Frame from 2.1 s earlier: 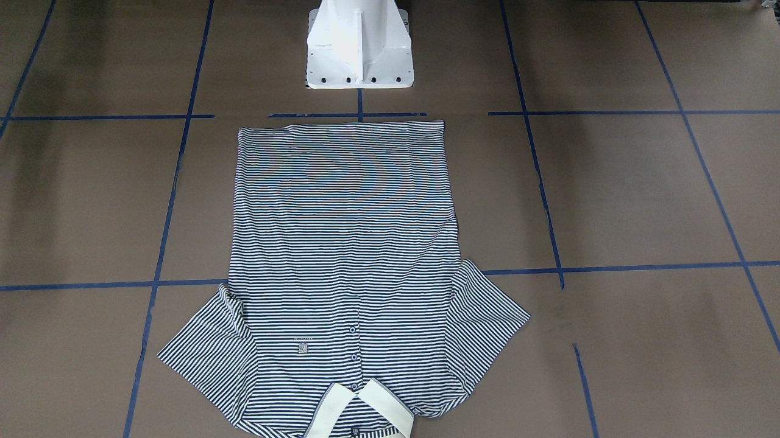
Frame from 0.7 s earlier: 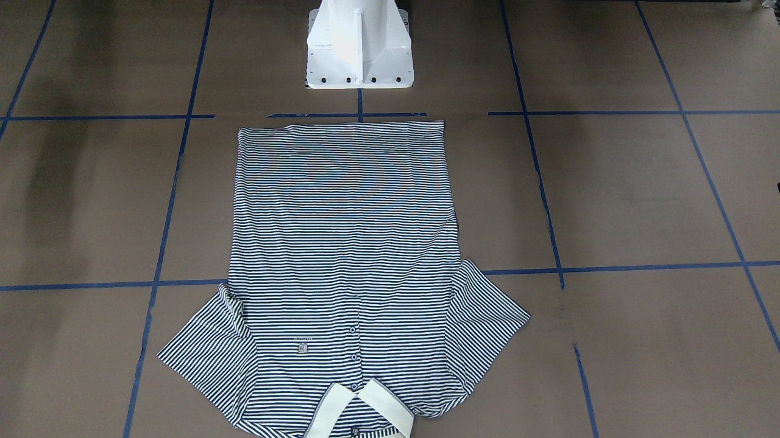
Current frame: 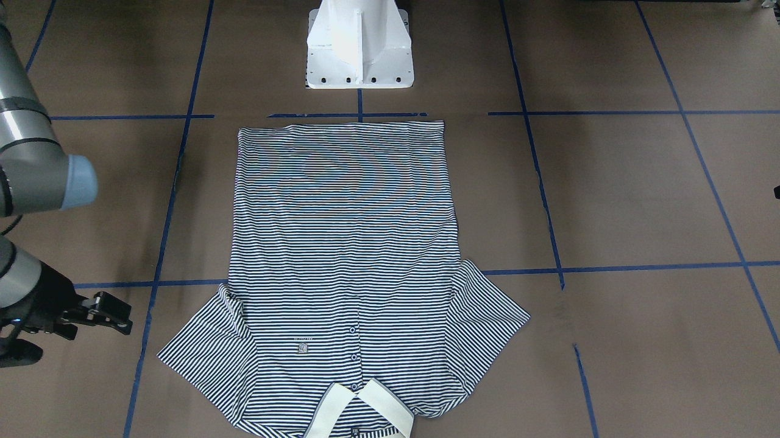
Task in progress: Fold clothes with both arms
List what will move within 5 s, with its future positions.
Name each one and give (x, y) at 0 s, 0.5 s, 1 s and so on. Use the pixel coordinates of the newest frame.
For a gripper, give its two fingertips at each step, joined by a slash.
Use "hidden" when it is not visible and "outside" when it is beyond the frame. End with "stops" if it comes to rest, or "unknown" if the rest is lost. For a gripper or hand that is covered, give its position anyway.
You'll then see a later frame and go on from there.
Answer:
robot's left gripper: outside/(779, 199) outside/(778, 198) outside/(778, 195) outside/(778, 194) outside/(778, 194) outside/(778, 193) outside/(776, 186) outside/(774, 180) outside/(768, 181) (727, 215)/(687, 199) (601, 265)/(558, 259)
robot's right gripper: (126, 328)/(75, 334) (172, 360)/(127, 354) (175, 359)/(136, 351) (176, 358)/(143, 352) (166, 356)/(163, 355) (197, 349)/(196, 349) (257, 354)/(257, 354) (286, 356)/(285, 356) (312, 350)/(284, 347) (280, 325)/(234, 321) (173, 295)/(129, 295)

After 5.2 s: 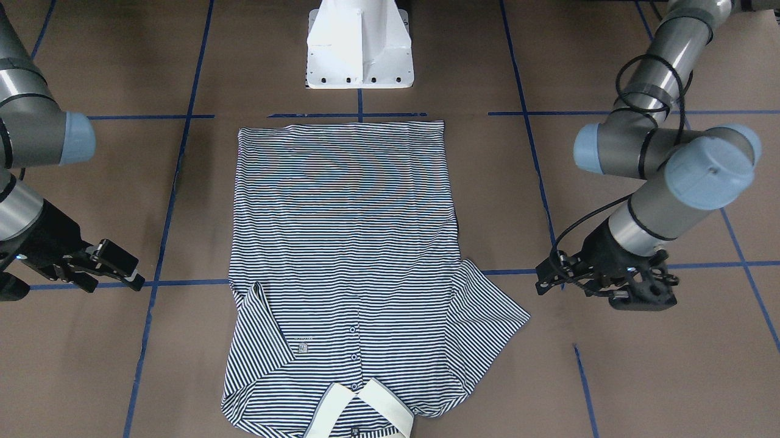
robot's left gripper: (586, 293)/(541, 290) (557, 329)/(517, 328) (543, 328)/(511, 326) (537, 324)/(507, 322) (527, 324)/(514, 323) (498, 326)/(497, 326) (446, 322)/(445, 322) (428, 332)/(427, 332) (420, 319)/(405, 319) (424, 245)/(393, 239) (441, 211)/(411, 204)
robot's right gripper: (144, 287)/(100, 289) (126, 280)/(84, 283) (131, 281)/(88, 285) (133, 281)/(91, 285) (133, 281)/(91, 285) (134, 281)/(92, 285) (138, 283)/(95, 287) (138, 284)/(95, 288) (145, 282)/(102, 286) (204, 253)/(168, 247) (274, 166)/(241, 154)

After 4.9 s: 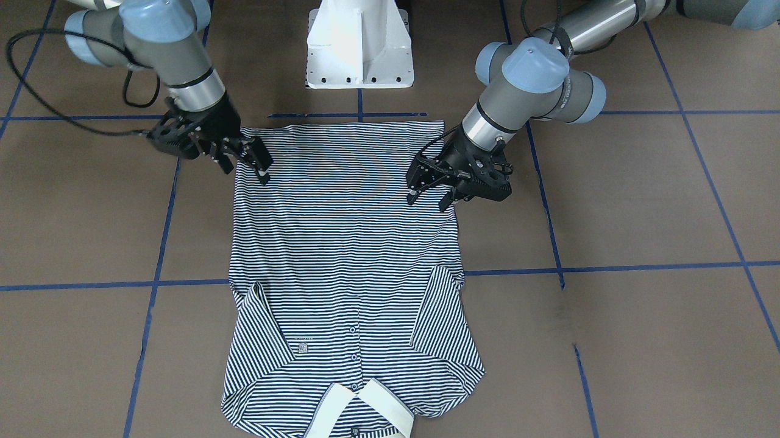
robot's left gripper: (437, 212)/(407, 205) (450, 214)/(421, 208) (451, 214)/(422, 208) (452, 214)/(422, 208) (452, 213)/(421, 207) (452, 211)/(421, 205) (457, 192)/(427, 185) (467, 143)/(439, 141) (453, 122)/(428, 124) (450, 118)/(427, 120) (445, 122)/(425, 124)
robot's right gripper: (264, 185)/(231, 174) (279, 135)/(252, 122) (262, 133)/(237, 119) (257, 136)/(233, 123) (254, 138)/(233, 126) (248, 135)/(243, 131) (249, 125)/(248, 125) (248, 120)/(247, 119) stops

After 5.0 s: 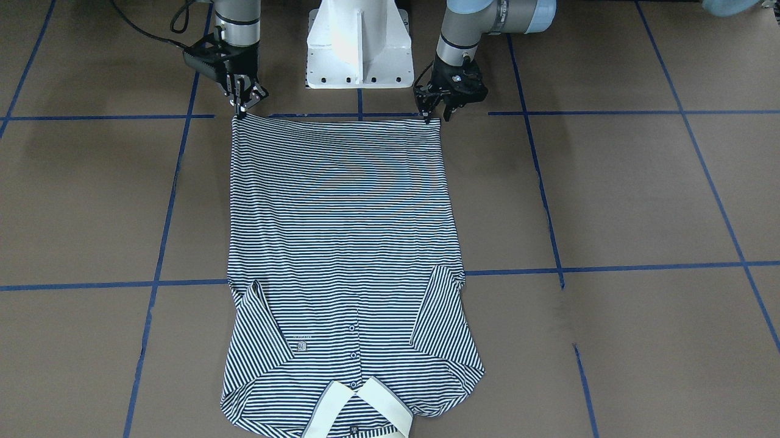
striped polo shirt: (346, 275) (346, 275) (346, 265) (346, 253) (346, 240) (346, 260) (346, 286) (347, 298) stops
robot's left gripper: (445, 122)/(425, 125) (435, 124)/(431, 124) (433, 112)/(432, 112) (451, 91)/(450, 91) (444, 80)/(443, 80) (438, 143)/(437, 143) (461, 241)/(460, 241) (472, 304)/(471, 304) (474, 332)/(474, 332) stops
robot's right gripper: (242, 118)/(241, 118) (242, 118)/(241, 118) (244, 115)/(243, 115) (254, 92)/(254, 91) (247, 79)/(246, 79) (238, 134)/(237, 134) (222, 229)/(221, 228) (217, 309)/(216, 308) (216, 342)/(215, 341) (226, 348)/(214, 341) (240, 339)/(219, 328)

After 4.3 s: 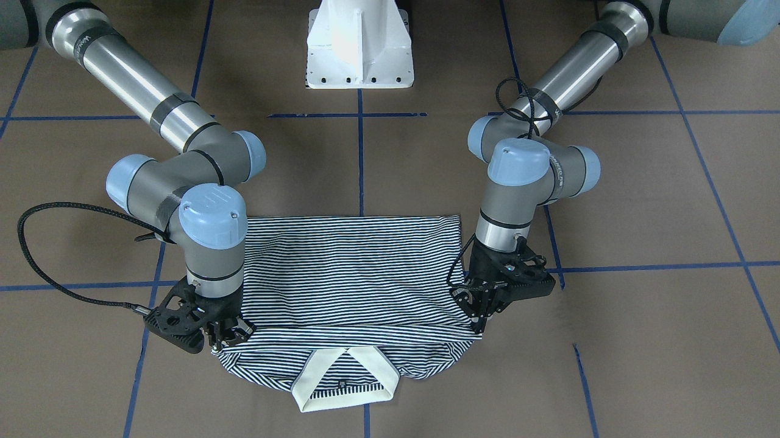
robot's left gripper: (475, 334)/(474, 334) (476, 334)/(475, 334) (483, 332)/(478, 332) (486, 331)/(478, 332) (486, 331)/(479, 331) (486, 330)/(478, 330) (488, 329)/(481, 329) stops
robot's right gripper: (222, 347)/(215, 343) (234, 348)/(215, 338) (232, 297)/(209, 287) (243, 251)/(221, 237) (254, 242)/(234, 226) (249, 239)/(229, 223) (247, 228)/(228, 214) (248, 223)/(231, 211) (245, 219)/(240, 215) (244, 217)/(244, 217) (239, 206)/(239, 206)

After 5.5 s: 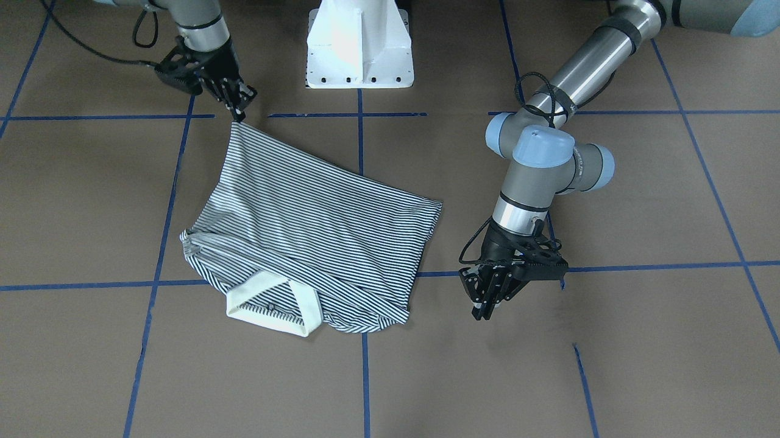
striped polo shirt: (310, 238) (294, 186) (286, 161) (286, 161) (286, 161) (286, 161) (286, 161) (303, 169) (337, 187) (365, 205) (386, 223)
robot's left gripper: (482, 322)/(474, 322) (455, 298)/(448, 297) (442, 221)/(430, 218) (424, 158)/(397, 155) (419, 155)/(392, 154) (419, 160)/(395, 159) (410, 161)/(400, 161) (412, 162)/(412, 162) (447, 192)/(446, 192) (492, 290)/(491, 290) (507, 335)/(494, 335)
robot's right gripper: (242, 120)/(242, 120) (252, 43)/(251, 42) (260, 58)/(237, 47) (272, 95)/(239, 79) (265, 132)/(232, 115) (270, 142)/(238, 126) (270, 142)/(238, 126) (271, 142)/(238, 126) (271, 142)/(238, 125) (268, 144)/(236, 128) (278, 147)/(245, 131)

